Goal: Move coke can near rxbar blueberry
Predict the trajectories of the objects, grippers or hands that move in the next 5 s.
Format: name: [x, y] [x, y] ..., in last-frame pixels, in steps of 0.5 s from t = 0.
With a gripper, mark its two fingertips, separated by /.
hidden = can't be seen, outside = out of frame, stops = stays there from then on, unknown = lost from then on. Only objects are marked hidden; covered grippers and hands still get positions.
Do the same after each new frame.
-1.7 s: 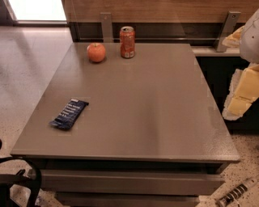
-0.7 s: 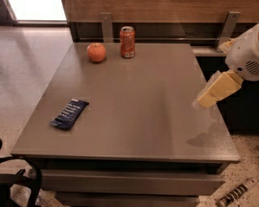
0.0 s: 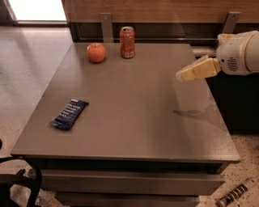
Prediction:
robot gripper: [178, 77]/[180, 74] [177, 47]/[179, 44] [174, 34]/[177, 32] [167, 33]/[170, 31] [154, 35]/[157, 32] [143, 37]/[147, 34] [133, 40]/[136, 36] [127, 42]/[131, 38] [122, 45]/[127, 40] [117, 48]/[123, 41] [118, 45]/[122, 38]

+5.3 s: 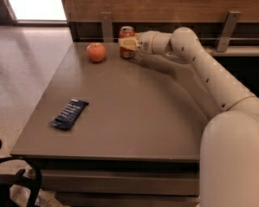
red coke can: [127, 42] [126, 42] [128, 41] [132, 41] [134, 46] [137, 51] [130, 65] [117, 79] [107, 89] [105, 92] [103, 94]
robot gripper: [120, 42]/[123, 36] [119, 42]/[122, 36] [121, 41]/[124, 35] [124, 41]/[127, 35] [126, 47]/[129, 39] [128, 53]/[131, 43] [121, 68]/[125, 57] [108, 83]/[113, 70] [98, 93]/[103, 79] [96, 96]/[100, 82] [93, 100]/[99, 83]

